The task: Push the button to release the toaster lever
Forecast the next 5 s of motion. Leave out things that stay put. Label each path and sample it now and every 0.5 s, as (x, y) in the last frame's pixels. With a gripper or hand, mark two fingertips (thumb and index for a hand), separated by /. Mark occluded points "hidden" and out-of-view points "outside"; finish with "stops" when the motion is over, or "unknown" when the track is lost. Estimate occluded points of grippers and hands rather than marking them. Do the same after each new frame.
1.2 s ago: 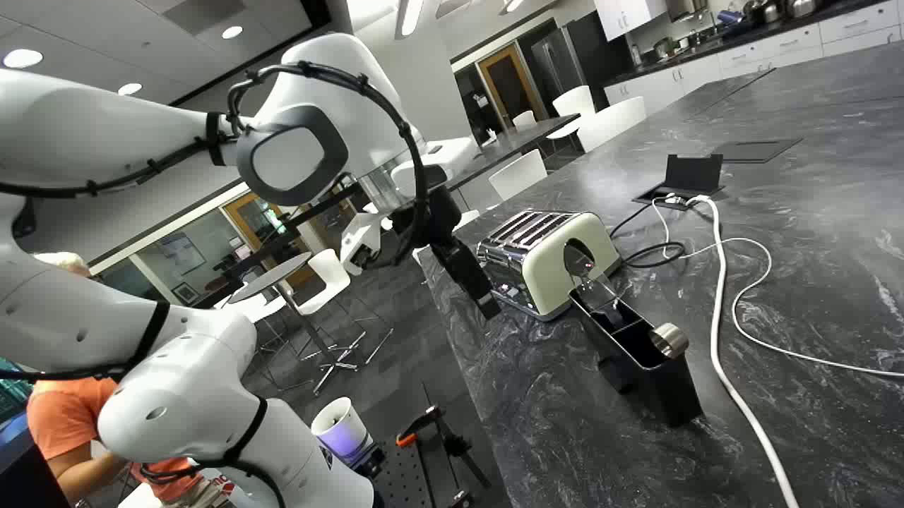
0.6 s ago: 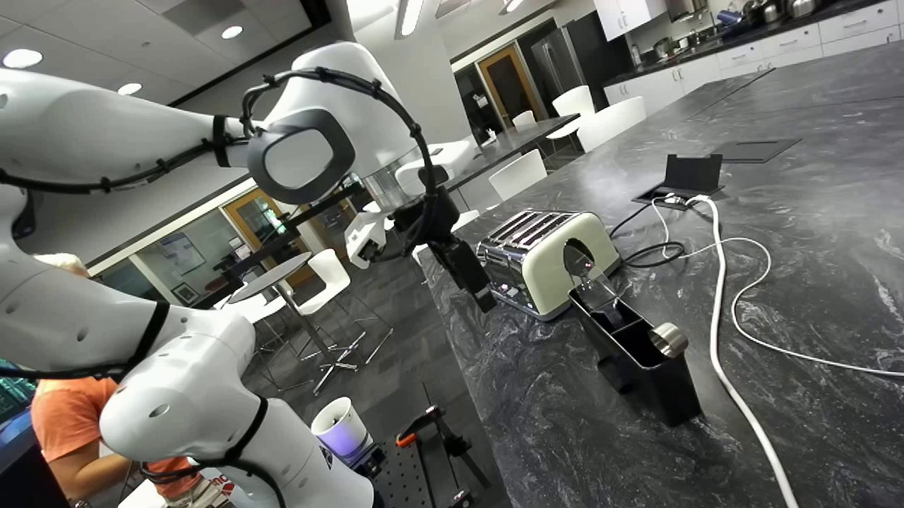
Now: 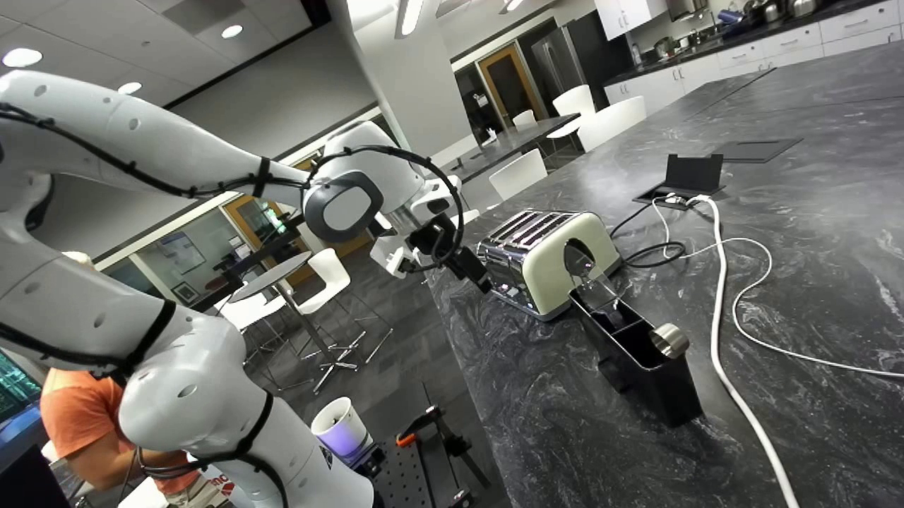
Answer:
hand on the left: (169, 440)/(181, 450) (164, 427)/(176, 436) (170, 443)/(182, 452) (172, 454)/(184, 463) (174, 470)/(191, 478) (166, 469)/(183, 479) (168, 462)/(184, 473) (174, 452)/(188, 462) (180, 442)/(193, 452) stops
gripper: (488, 288)/(465, 277) (498, 296)/(474, 285) (500, 296)/(482, 285) (496, 294)/(492, 290) (499, 284)/(499, 284) (513, 300)/(512, 299) (511, 315)/(511, 315) (511, 320)/(511, 320) (512, 317)/(512, 316) (519, 317)/(519, 317) (527, 315)/(527, 315)

